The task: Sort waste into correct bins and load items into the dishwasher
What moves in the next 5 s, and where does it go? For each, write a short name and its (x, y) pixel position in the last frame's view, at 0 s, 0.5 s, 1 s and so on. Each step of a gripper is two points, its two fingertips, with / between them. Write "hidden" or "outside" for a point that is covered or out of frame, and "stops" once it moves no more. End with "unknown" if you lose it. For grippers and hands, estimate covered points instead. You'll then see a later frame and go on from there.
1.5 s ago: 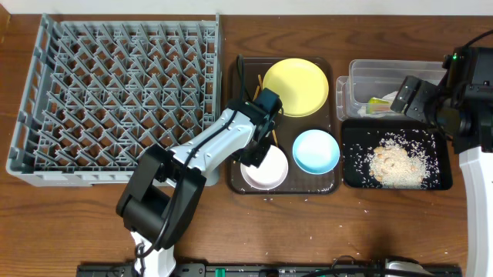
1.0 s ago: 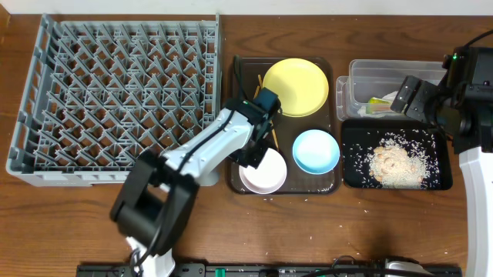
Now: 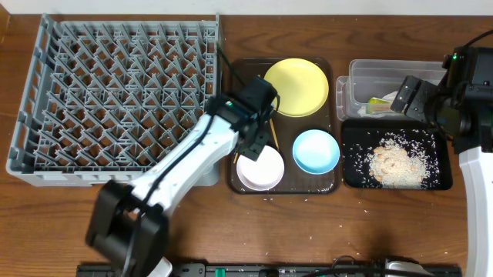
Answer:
pale pink bowl: (260, 167) (263, 168) (266, 169) (267, 170) (264, 168) (265, 169) (268, 169) (270, 170) (271, 170) (272, 170) (270, 163)
robot's left gripper: (237, 141)/(254, 150) (241, 156)/(255, 163) (249, 161)/(251, 162) (246, 164)/(247, 165) (240, 136)/(242, 137) (234, 145)/(250, 154) (243, 155)/(258, 163) (248, 161)/(262, 168) (251, 160)/(265, 166) (254, 166)/(258, 168) (254, 162)/(255, 162)

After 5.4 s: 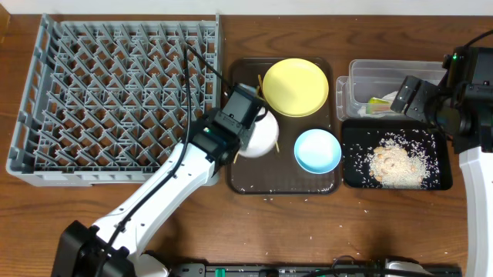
pale pink bowl: (255, 132) (169, 82) (146, 85) (161, 99) (174, 104) (186, 110) (190, 119) stops
robot's left gripper: (226, 119)/(227, 119) (145, 85)/(146, 85) (132, 89)/(133, 89) (150, 103)/(151, 103) (162, 105)/(163, 105) (173, 111)/(186, 111) (185, 112)/(209, 113) (249, 117)/(275, 115) (283, 131)/(308, 131) (292, 144)/(314, 147) (301, 146)/(302, 146)

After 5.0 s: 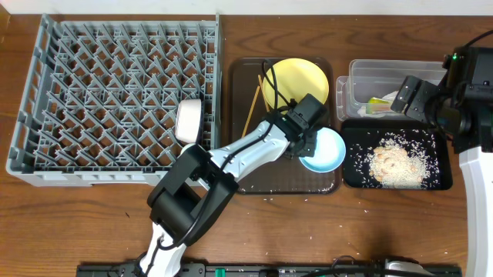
light blue bowl: (322, 149) (305, 129) (227, 68) (170, 47) (158, 53) (168, 60) (182, 66) (194, 75) stops
robot's left gripper: (301, 146)/(302, 146) (280, 122)/(281, 122) (207, 68)/(209, 68) (149, 46)/(150, 46) (142, 55)/(143, 55) (160, 62)/(161, 62) (166, 67)/(174, 69) (178, 71)/(189, 76) (183, 65)/(209, 73) (229, 82)/(259, 83) (251, 111)/(275, 112)

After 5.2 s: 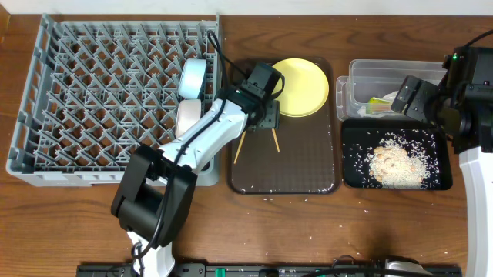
yellow plate: (296, 87) (296, 87) (296, 87) (296, 87) (297, 87) (297, 87) (297, 86) (302, 88) (310, 91) (307, 84) (296, 60)
robot's left gripper: (248, 116)/(271, 117) (251, 88)/(276, 88) (261, 106)/(282, 99) (268, 107)/(286, 98) (274, 109)/(293, 101) (272, 114)/(290, 105) (273, 111)/(289, 103) (278, 109)/(286, 104) (282, 106)/(283, 105) (270, 98)/(271, 97) (268, 62)/(270, 62)

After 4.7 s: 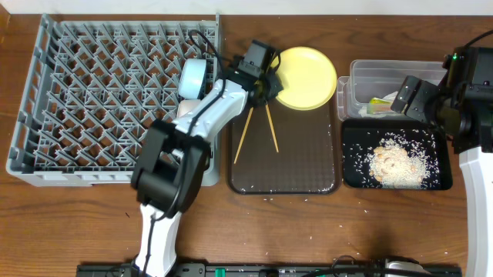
yellow plate: (303, 78) (291, 48) (235, 42) (179, 36) (147, 37) (154, 47) (157, 52) stops
robot's left gripper: (271, 87)/(272, 86) (246, 47)/(247, 46) (150, 15)/(152, 15) (108, 5)/(110, 5) (119, 22)/(120, 22) (108, 27)/(135, 34) (148, 18)/(187, 23) (233, 66)/(264, 71) (253, 104)/(276, 104) (260, 107)/(274, 105) (265, 112)/(268, 111)

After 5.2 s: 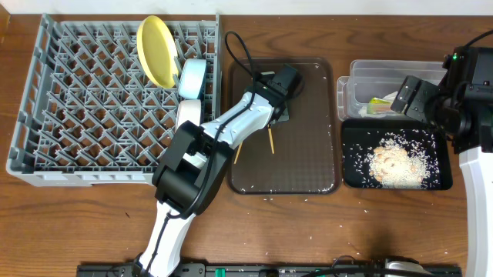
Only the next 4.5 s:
wooden chopstick: (268, 115) (263, 113) hidden (165, 100) stops
robot's left gripper: (265, 113)/(267, 112) (260, 108)/(262, 108) (181, 95)/(182, 95) (143, 105)/(166, 106) (161, 85)/(188, 88) (234, 82)/(259, 91) (242, 102)/(263, 111) (233, 105)/(254, 114) (241, 110)/(255, 116) (247, 116)/(249, 117)

